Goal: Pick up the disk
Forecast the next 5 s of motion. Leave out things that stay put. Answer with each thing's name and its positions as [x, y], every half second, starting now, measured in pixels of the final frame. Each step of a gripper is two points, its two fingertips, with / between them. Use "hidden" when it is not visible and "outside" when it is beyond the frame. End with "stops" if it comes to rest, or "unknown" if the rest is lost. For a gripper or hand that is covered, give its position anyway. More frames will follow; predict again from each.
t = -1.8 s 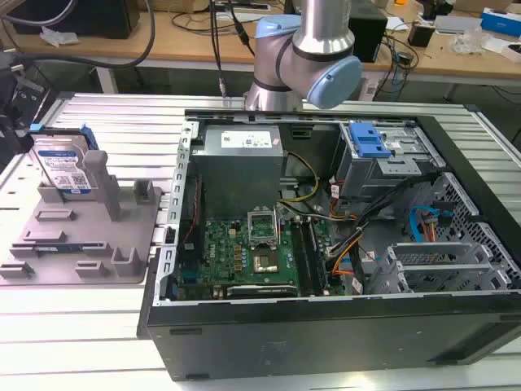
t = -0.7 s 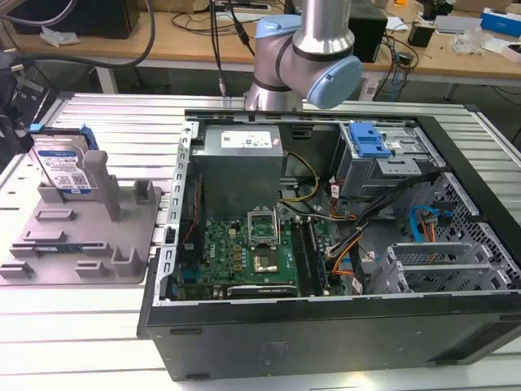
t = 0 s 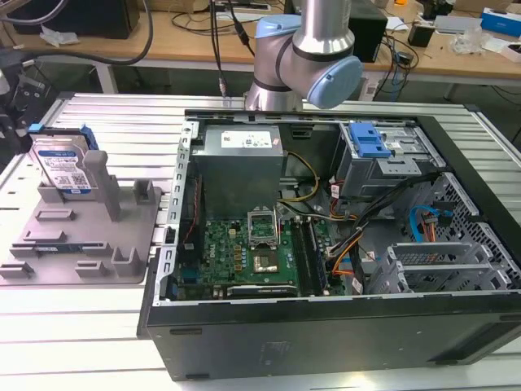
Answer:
black robot gripper: [28, 150]/[28, 146] [27, 150]/[26, 146] [27, 150]/[24, 147] [27, 150]/[22, 149] [30, 147]/[17, 151] [33, 144]/[12, 153] [36, 141]/[6, 154] [40, 138]/[0, 156] [39, 138]/[1, 159] [38, 138]/[3, 162] [37, 137]/[7, 163]

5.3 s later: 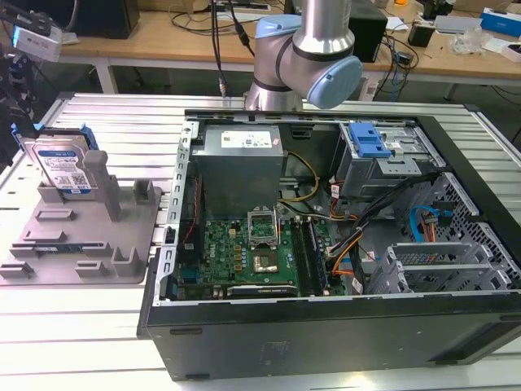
black robot gripper: [36, 137]/[10, 164] [35, 137]/[13, 165] [35, 137]/[13, 165] [35, 136]/[13, 163] [35, 134]/[14, 160] [35, 129]/[18, 153] [34, 125]/[23, 144] [33, 121]/[22, 135] stops

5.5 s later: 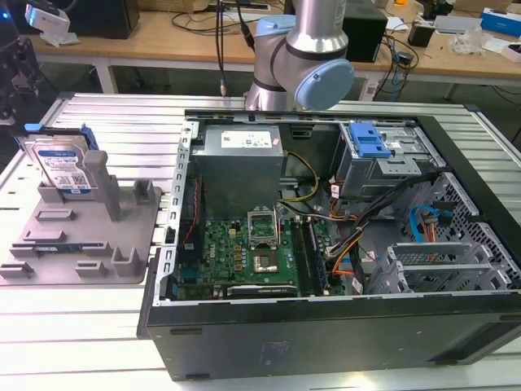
black robot gripper: [33, 123]/[24, 136] [35, 126]/[25, 138] [37, 129]/[27, 141] [39, 133]/[29, 144] [41, 136]/[32, 147] [43, 139]/[34, 150] [45, 142]/[36, 153] stops

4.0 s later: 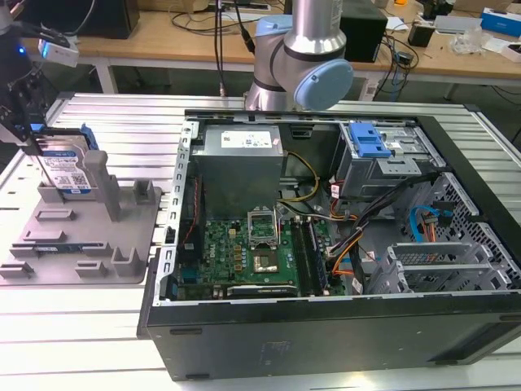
hard disk in blue caddy: [62, 165] [62, 165] [62, 165] [62, 165] [62, 165] [61, 163] [59, 158] [57, 153] [53, 143] [46, 126] [39, 108]
black robot gripper: [46, 143]/[37, 155] [45, 144]/[38, 154] [45, 144]/[38, 154] [44, 145]/[39, 154] [44, 145]/[39, 153] [43, 145]/[39, 152] [40, 139]/[35, 147] [36, 134]/[32, 141] [31, 122]/[26, 129] [22, 101]/[19, 108] [13, 80]/[11, 86]

